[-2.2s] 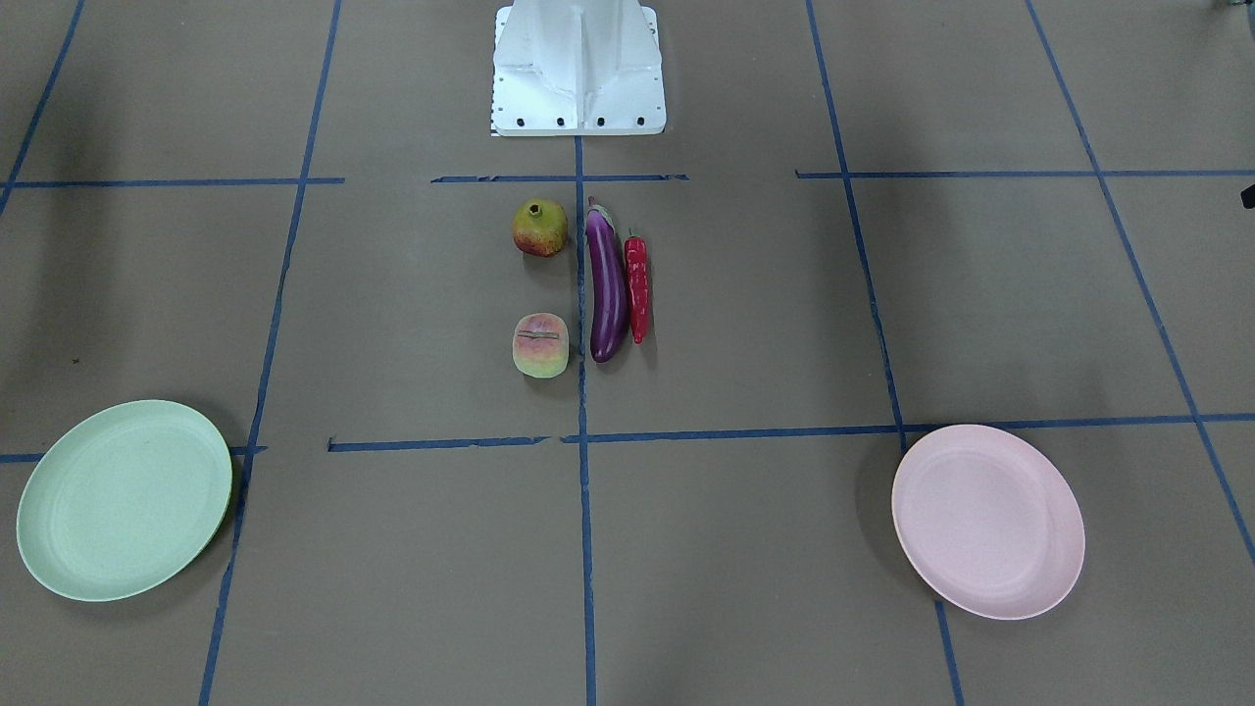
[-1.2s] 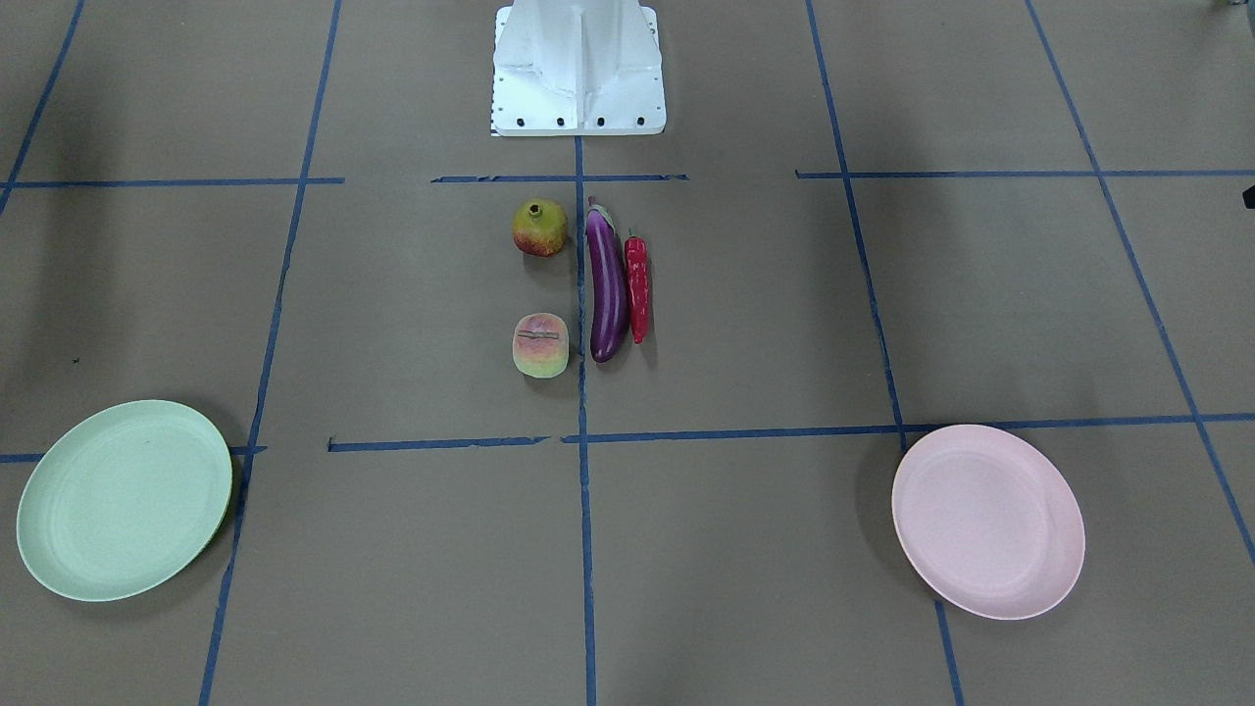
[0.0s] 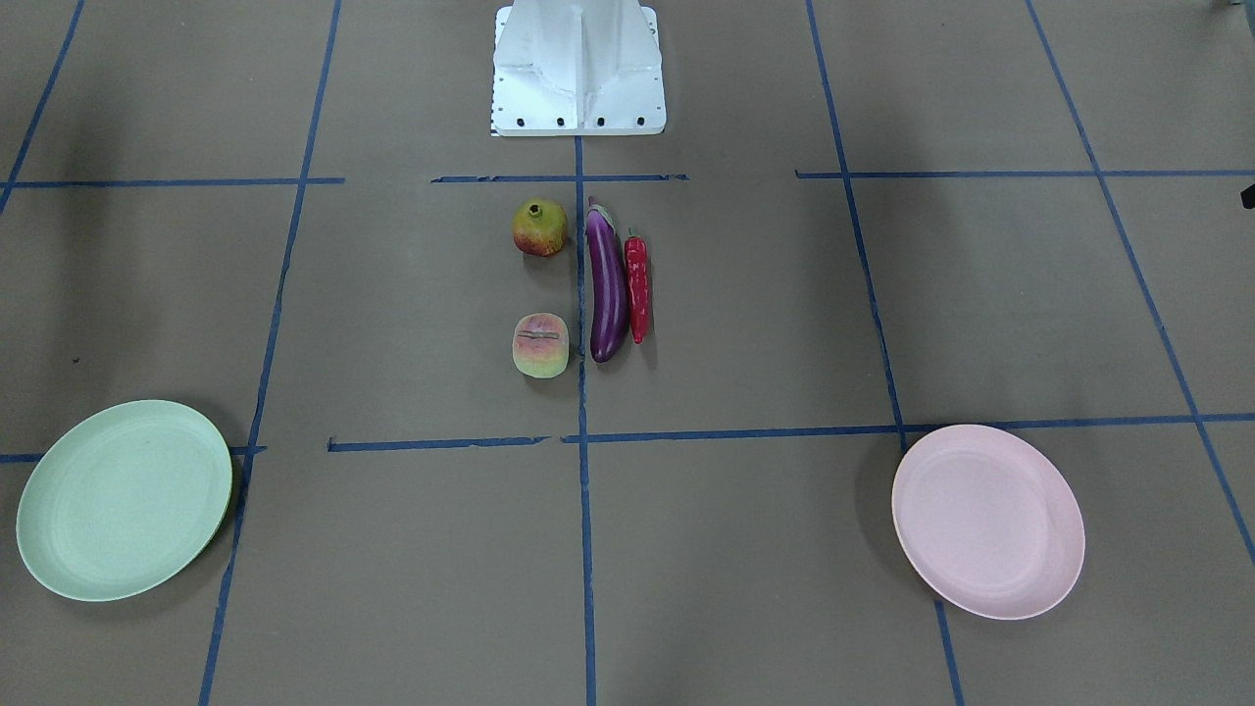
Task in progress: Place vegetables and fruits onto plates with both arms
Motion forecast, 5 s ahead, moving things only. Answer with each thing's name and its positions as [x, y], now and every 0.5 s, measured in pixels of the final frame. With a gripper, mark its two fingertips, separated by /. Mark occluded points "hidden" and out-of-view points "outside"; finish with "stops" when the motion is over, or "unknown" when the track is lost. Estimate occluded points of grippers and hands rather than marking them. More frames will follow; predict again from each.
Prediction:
red-green pomegranate: [539, 227] [539, 227] [539, 227] [539, 227] [536, 227] [528, 226] [378, 283] [221, 361] [95, 439] [49, 495] [48, 510]
robot's left gripper: outside/[1253, 204] outside/[1253, 203] outside/[1253, 204] outside/[1252, 204] outside/[1251, 204] outside/[1223, 203] [1146, 247]/[1084, 226] [940, 271]/[879, 247] [745, 266]/[681, 244] [647, 223]/[583, 206] [627, 222]/[571, 211]
robot's right gripper: outside [192, 247]/[121, 256] [456, 231]/[393, 226] [561, 245]/[499, 231] [566, 247]/[509, 232] [557, 246]/[510, 234] [427, 289]/[373, 277] [199, 397]/[131, 388] [80, 466]/[3, 462] [95, 464]/[2, 461] [112, 454]/[20, 453]

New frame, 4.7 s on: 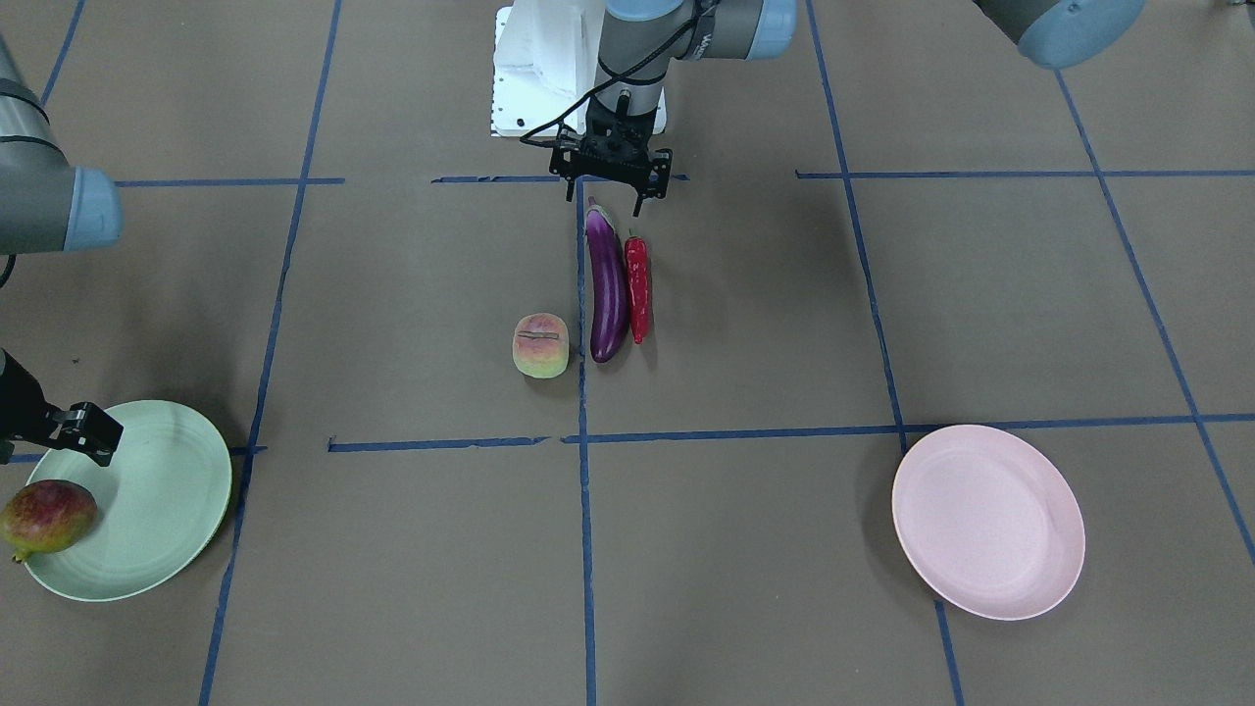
pink-yellow peach: [541, 345] [541, 345] [541, 345] [541, 345] [541, 345] [541, 345] [541, 345] [540, 345] [536, 345] [389, 373] [233, 403]
purple eggplant: [608, 282] [608, 282] [617, 294] [643, 331] [725, 393] [896, 496] [976, 556] [1028, 597] [1022, 600] stops
robot's left gripper: [634, 216]/[572, 201] [627, 231]/[573, 222] [621, 245]/[587, 240] [620, 270]/[600, 267] [708, 329]/[686, 329] [860, 417]/[836, 420] [942, 492]/[919, 494] [1008, 525]/[984, 527] [1014, 524]/[969, 526] [1006, 463]/[935, 459] [837, 410]/[774, 405]
robot's right gripper: [105, 459]/[12, 457] [131, 445]/[42, 442] [214, 409]/[132, 404] [342, 360]/[269, 352] [481, 317]/[417, 303] [547, 307]/[488, 287] [562, 336]/[504, 312] [567, 356]/[510, 332] [563, 357]/[516, 338] [459, 361]/[409, 345] [268, 408]/[210, 394]

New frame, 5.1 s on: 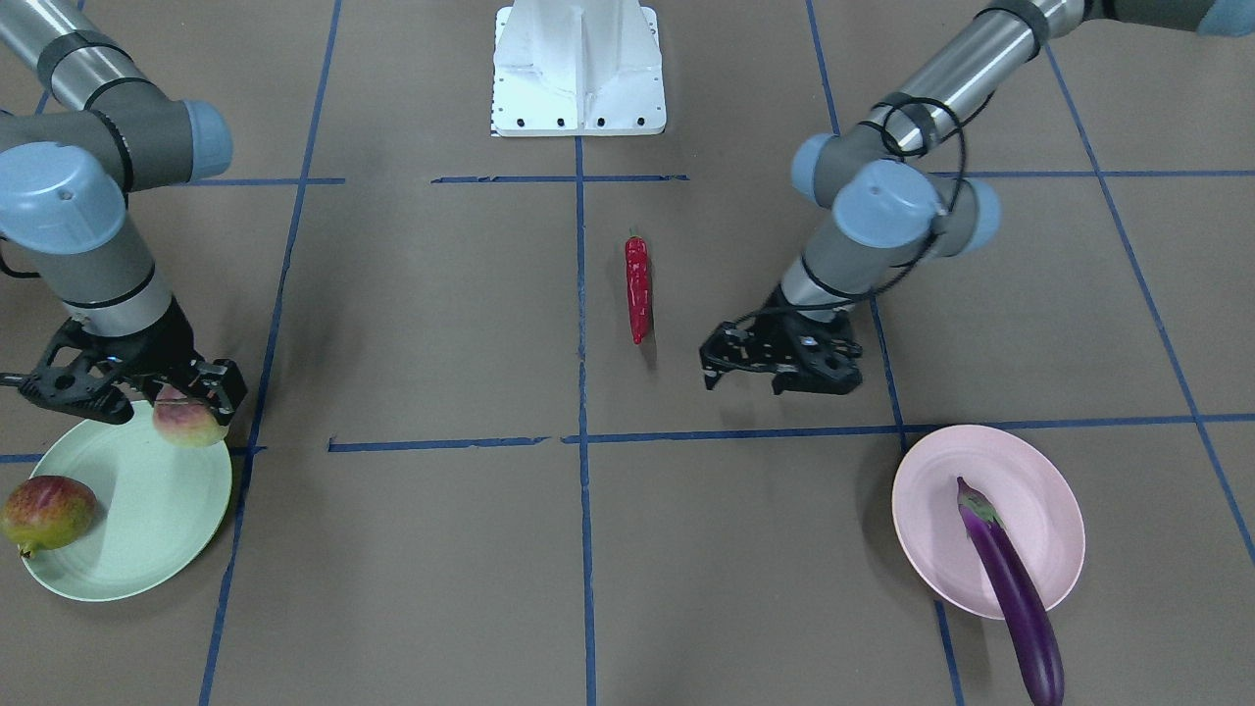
pink-yellow peach: [190, 412] [171, 425] [152, 437] [137, 447] stops
red chili pepper: [637, 286] [637, 286] [637, 286] [638, 286] [655, 296] [793, 388] [932, 480] [972, 522] [948, 531] stops
robot's left gripper: [772, 393]/[709, 387] [666, 334]/[598, 331] [664, 292]/[599, 290] [661, 278]/[609, 276] [652, 279]/[634, 278] [799, 383]/[780, 388] [944, 466]/[922, 470] [1023, 480]/[962, 485] [1053, 427]/[974, 425] [1197, 330]/[1113, 309] outside
robot's right gripper: [229, 418]/[169, 404] [154, 445]/[87, 431] [167, 433]/[86, 418] [173, 400]/[94, 389] [154, 281]/[82, 276] [118, 225]/[50, 220] [117, 221]/[50, 214] [118, 218]/[53, 211] [103, 210]/[39, 201] [22, 199]/outside outside

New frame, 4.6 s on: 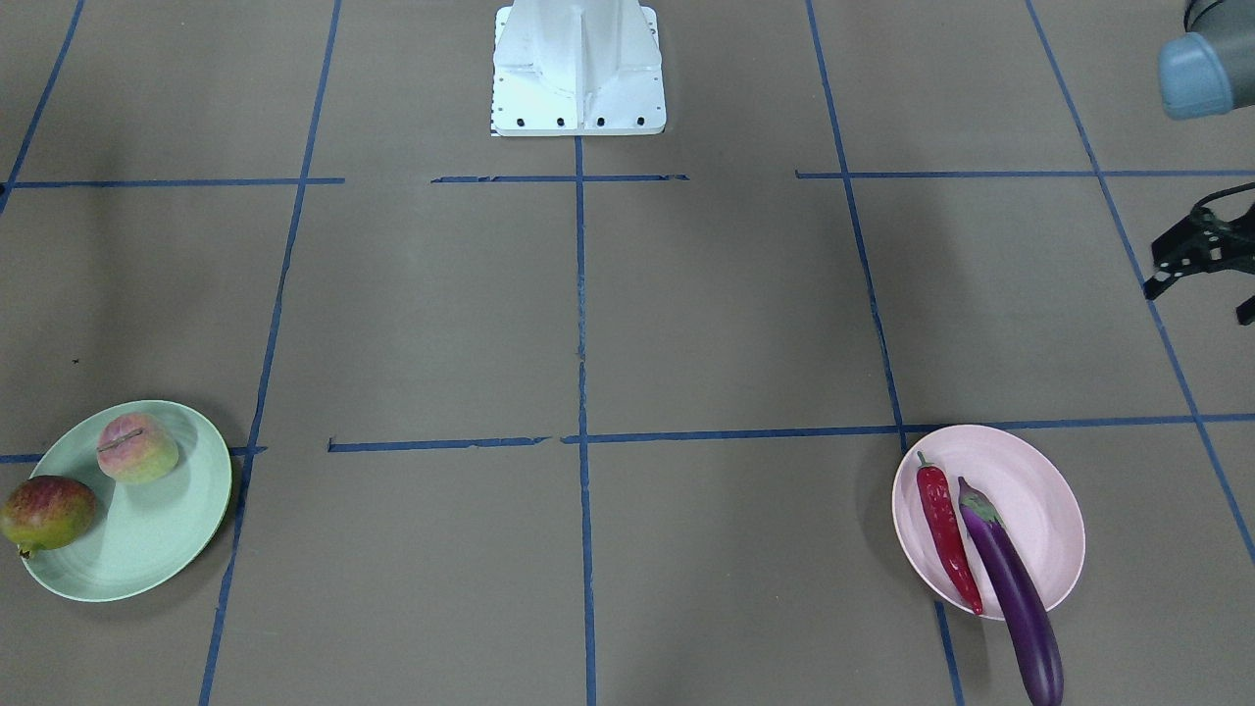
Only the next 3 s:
robot's left gripper: [1236, 322]/[1150, 298] outside outside outside outside/[1249, 141] outside/[1245, 139] outside/[1253, 141]
robot's right gripper: [2, 198]/outside outside outside stops

